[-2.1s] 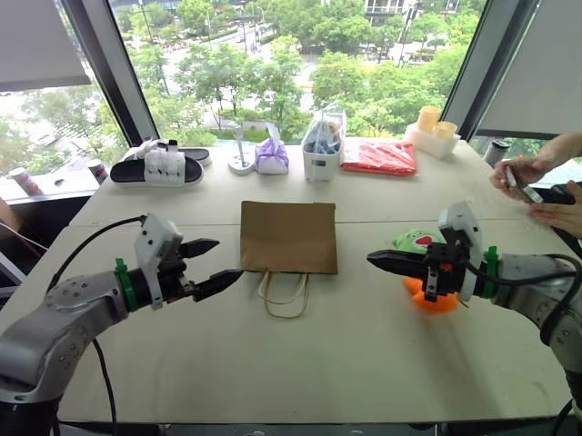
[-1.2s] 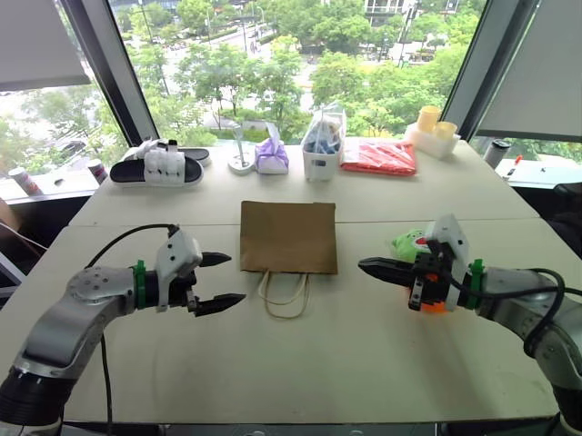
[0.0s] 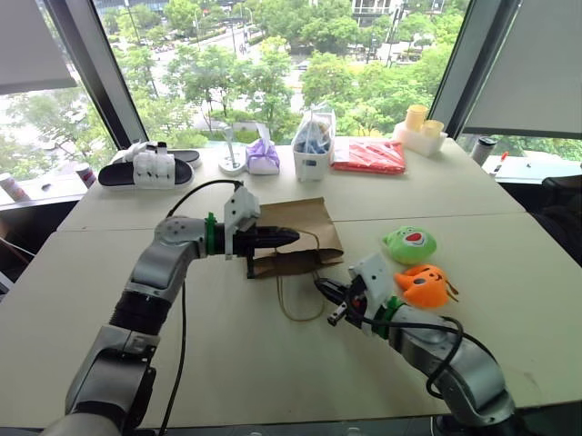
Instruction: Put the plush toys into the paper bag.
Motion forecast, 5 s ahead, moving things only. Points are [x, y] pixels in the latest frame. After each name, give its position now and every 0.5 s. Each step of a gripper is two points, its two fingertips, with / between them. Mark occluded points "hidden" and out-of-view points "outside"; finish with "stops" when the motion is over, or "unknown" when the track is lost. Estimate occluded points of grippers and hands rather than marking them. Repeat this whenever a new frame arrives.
brown paper bag: [293, 238] [288, 233] [285, 230] [293, 241] [292, 242] [292, 243] [291, 249] stops
orange plush toy: [423, 285] [423, 285] [423, 285] [422, 285] [418, 283] [404, 277] [326, 263] [285, 256] stops
left gripper: [298, 233]/[299, 237] [292, 171]/[294, 175] [290, 129]/[291, 133] [302, 203]/[304, 205] [305, 198]/[307, 201] [307, 195]/[309, 197] [316, 192]/[317, 194] [318, 189]/[320, 192] [314, 189]/[316, 192] [314, 193]/[316, 195] [310, 194]/[312, 197]
right gripper: [314, 283]/[316, 280] [298, 269]/[301, 266] [295, 258]/[299, 255] [346, 253]/[355, 244] [397, 288]/[417, 270] [397, 279]/[406, 269] [322, 273]/[328, 263] [268, 263]/[278, 252] [286, 259]/[306, 235] [367, 240]/[397, 220] [380, 243]/[393, 231]

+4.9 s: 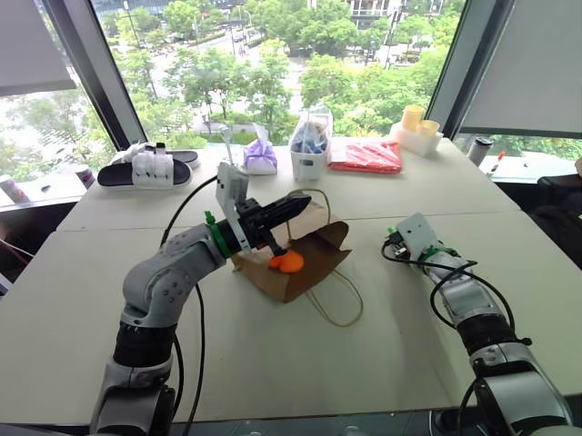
brown paper bag: [290, 252] [289, 250] [288, 252] [286, 252] [287, 254] [289, 254] [291, 253] [300, 229] [304, 238] [301, 235] [300, 235]
orange plush toy: [286, 261] [286, 260] [291, 261] [290, 262] [290, 263] [290, 263] [291, 262] [304, 241] hidden hidden hidden
green plush toy: [406, 242] [361, 250] [310, 245] hidden [303, 249] [305, 248] [305, 246] [307, 220] [312, 227] stops
left gripper: [310, 195]/[312, 198] [311, 188]/[313, 191] [317, 185]/[319, 188] [316, 184]/[318, 187] [313, 185]/[315, 188] [312, 186]/[314, 189] [310, 182]/[312, 185] [296, 157]/[298, 160] [280, 185]/[283, 188] [256, 202]/[275, 206] [241, 217]/[261, 225]
right gripper: [387, 242]/[400, 230] [341, 248]/[350, 239] [291, 248]/[301, 235] [275, 248]/[293, 228] [293, 252]/[320, 228] [331, 255]/[360, 238] [352, 281]/[358, 274] [359, 207]/[361, 203] [360, 205]/[363, 200] [344, 194]/[375, 179] [393, 171]/[425, 166]

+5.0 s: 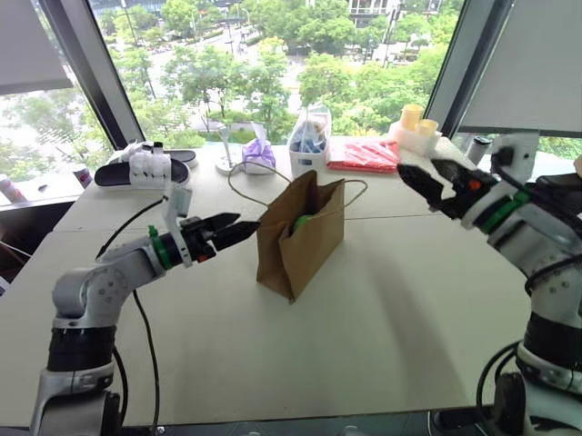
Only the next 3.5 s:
brown paper bag: [300, 235] [299, 235] [304, 237] [303, 236] [304, 235] [306, 238] [305, 248] [305, 258]
left gripper: [240, 215]/[260, 223] [256, 238]/[280, 254] [277, 241]/[303, 261] [275, 243]/[300, 261] [283, 237]/[303, 247] [284, 235]/[293, 239] [284, 238]/[290, 245] [283, 242]/[287, 251]
right gripper: [397, 166]/[431, 161] [332, 241]/[335, 237] [308, 242]/[311, 239] [306, 243]/[309, 240] [312, 244]/[315, 241] [336, 248]/[339, 245] [372, 251]/[374, 248] [407, 254]/[409, 252]

